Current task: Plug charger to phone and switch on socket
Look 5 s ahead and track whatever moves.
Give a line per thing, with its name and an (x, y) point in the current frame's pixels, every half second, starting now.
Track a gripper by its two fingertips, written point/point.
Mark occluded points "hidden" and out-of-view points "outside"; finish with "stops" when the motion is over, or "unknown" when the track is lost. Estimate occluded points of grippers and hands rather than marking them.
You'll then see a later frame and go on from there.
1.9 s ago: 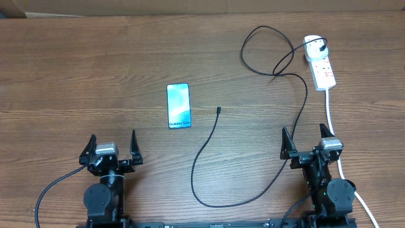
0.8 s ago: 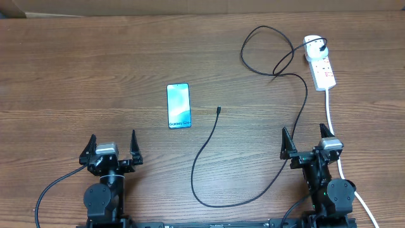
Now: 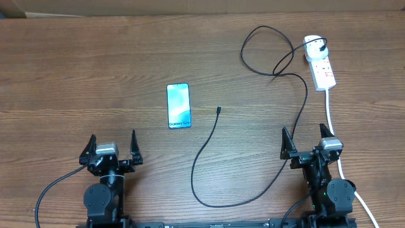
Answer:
robot's left gripper: (96, 136)/(131, 133) (123, 126)/(150, 132) (95, 116)/(132, 129) (118, 84)/(151, 85) (141, 77)/(179, 72) (156, 88)/(188, 83) (156, 95)/(188, 91) (161, 96)/(192, 94) (159, 104)/(188, 100) (163, 107)/(191, 103) (163, 107)/(190, 105)

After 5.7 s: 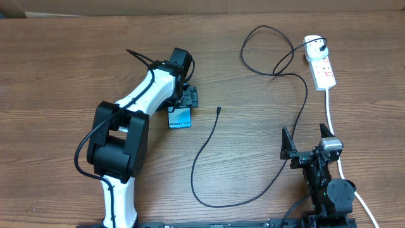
blue-screen smartphone: (179, 106) (179, 106) (179, 106) (180, 106) (181, 108) (182, 110) (190, 108) (197, 104) (202, 98) (209, 87) (210, 79)
robot's left gripper: (165, 107)/(190, 104) (165, 107)/(190, 105) (168, 107)/(187, 105) (167, 107)/(188, 105) (169, 107)/(188, 105) (174, 111)/(193, 108) (186, 112)/(203, 107) (186, 107)/(199, 97) (197, 103)/(208, 90) (206, 93)/(212, 77) (207, 85)/(211, 67)
robot's right gripper: (286, 129)/(320, 125) (286, 129)/(320, 125) (286, 129)/(320, 125) (286, 129)/(320, 125) (286, 129)/(320, 125) (286, 129)/(320, 125) (286, 129)/(320, 125) (286, 129)/(320, 125) (286, 129)/(320, 125) (286, 129)/(320, 125) (267, 141)/(287, 131)

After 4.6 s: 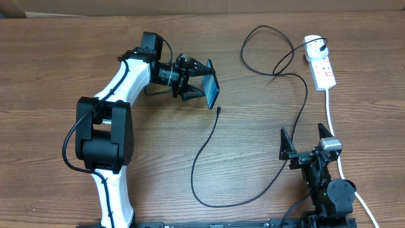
blue-screen smartphone: (211, 84) (210, 77) (206, 72) (206, 64) (207, 57) (208, 56) (208, 56) (210, 55) (211, 55) (214, 55) (218, 56)
robot's left gripper: (207, 90)/(213, 74) (207, 84)/(210, 65) (205, 81)/(206, 62) (206, 71)/(207, 51) (206, 65)/(207, 44) (206, 65)/(207, 43) (206, 65)/(207, 43) (206, 65)/(207, 43) (208, 65)/(210, 43) (212, 66)/(214, 45) (216, 67)/(219, 46)
robot's right gripper: (284, 130)/(317, 125) (265, 143)/(283, 132) (262, 147)/(281, 132) (253, 127)/(276, 116) (221, 125)/(248, 111) (219, 120)/(246, 107) (216, 120)/(242, 106) (210, 107)/(237, 94) (196, 69)/(227, 61) (203, 64)/(230, 59) (208, 66)/(227, 63)

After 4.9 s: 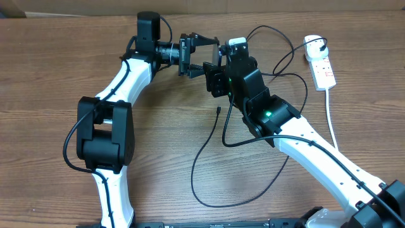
blue-screen smartphone: (216, 56) (218, 55) (219, 54) (221, 54) (221, 53) (221, 52) (221, 52) (223, 52) (224, 52) stops
robot's left gripper: (216, 67)/(218, 46) (217, 67)/(220, 46) (218, 67)/(221, 46) (220, 67)/(223, 47) (220, 67)/(223, 48) (220, 66)/(223, 47) (220, 66)/(223, 47) (222, 66)/(225, 48) stops
robot's right gripper: (207, 66)/(228, 62) (210, 69)/(226, 66) (210, 70)/(224, 68) (213, 72)/(224, 70) (213, 72)/(223, 70) (215, 73)/(225, 71) (216, 69)/(224, 68) (218, 70)/(225, 69) (220, 70)/(226, 69) (221, 69)/(227, 69) (223, 70)/(227, 69)

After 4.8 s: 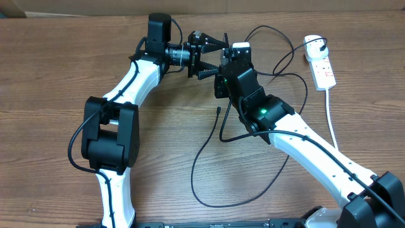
blue-screen smartphone: (225, 53) (226, 53) (226, 54) (224, 56) (221, 58) (231, 54) (234, 44) (218, 42) (214, 35) (208, 38) (207, 39)
robot's left gripper: (224, 67)/(228, 49) (227, 68)/(231, 50) (227, 68)/(231, 50) (230, 74)/(237, 48) (223, 70)/(229, 43) (201, 59)/(205, 34) (194, 55)/(194, 35) (197, 47)/(196, 30) (206, 45)/(206, 23) (206, 40)/(206, 22) (206, 38)/(206, 23)
robot's right gripper: (223, 69)/(227, 69) (227, 70)/(229, 70) (230, 70)/(230, 70) (225, 72)/(225, 72) (226, 71)/(226, 71) (239, 67)/(239, 67) (239, 49)/(239, 49) (224, 50)/(224, 50) (217, 44)/(217, 44) (214, 46)/(214, 46) (210, 48)/(210, 48)

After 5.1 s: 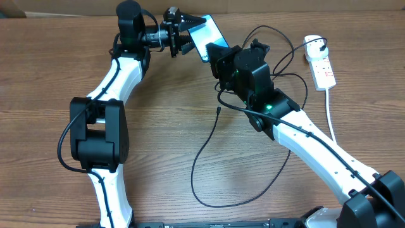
robot's left gripper: (206, 37)/(206, 23) (212, 36)/(211, 25) (216, 38)/(216, 27) (213, 37)/(212, 26) (211, 35)/(210, 26) (211, 34)/(210, 27) (211, 33)/(210, 28) (211, 32)/(210, 29) (211, 31)/(211, 31) (210, 31)/(210, 31) (204, 35)/(204, 35)
robot's right gripper: (210, 49)/(210, 49) (211, 50)/(211, 50) (212, 50)/(212, 50) (213, 49)/(213, 49) (213, 48)/(213, 48) (213, 48)/(213, 48) (212, 48)/(212, 48) (212, 48)/(212, 48) (211, 46)/(212, 51) (210, 39)/(219, 57) (240, 45)/(262, 62)

